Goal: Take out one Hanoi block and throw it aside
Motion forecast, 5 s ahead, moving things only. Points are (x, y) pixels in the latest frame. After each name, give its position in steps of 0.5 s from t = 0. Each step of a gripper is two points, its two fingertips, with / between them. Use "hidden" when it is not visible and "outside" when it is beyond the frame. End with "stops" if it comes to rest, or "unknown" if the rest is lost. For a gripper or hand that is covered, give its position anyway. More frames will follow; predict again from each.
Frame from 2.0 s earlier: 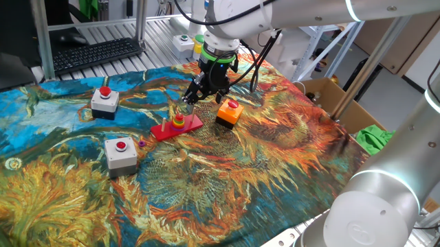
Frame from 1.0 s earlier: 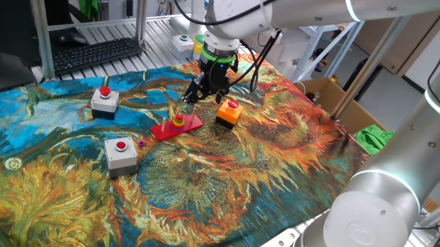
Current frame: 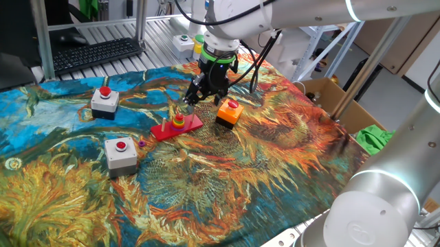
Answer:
gripper: (190, 112)/(215, 105) (195, 113)/(210, 111) (199, 115)/(202, 114) (198, 116)/(198, 116) (192, 116)/(197, 115) (187, 114)/(193, 113) (182, 113)/(192, 112) stops

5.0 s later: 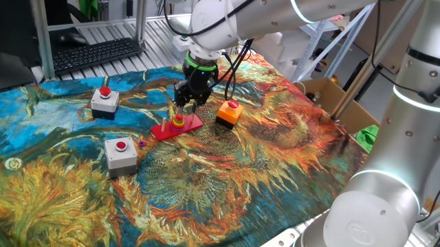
gripper: (179, 112)/(190, 111) (169, 107)/(180, 106) (169, 108)/(180, 106) (170, 109)/(181, 107) (171, 112)/(181, 111) (172, 115)/(183, 113) (173, 117)/(183, 115) (173, 117)/(184, 115) (175, 117)/(181, 116) (176, 114)/(181, 113) (176, 110)/(182, 109)

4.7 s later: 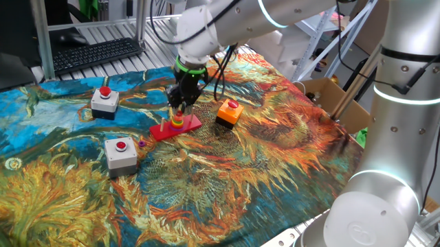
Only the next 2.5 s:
small red Hanoi ring: (179, 114) (180, 113) (181, 111) (182, 116) (182, 120) (183, 124)
gripper: (176, 114)/(181, 113) (176, 110)/(182, 109) (178, 111)/(183, 110) (177, 112)/(183, 112) (177, 119)/(183, 118) (179, 126)/(185, 124)

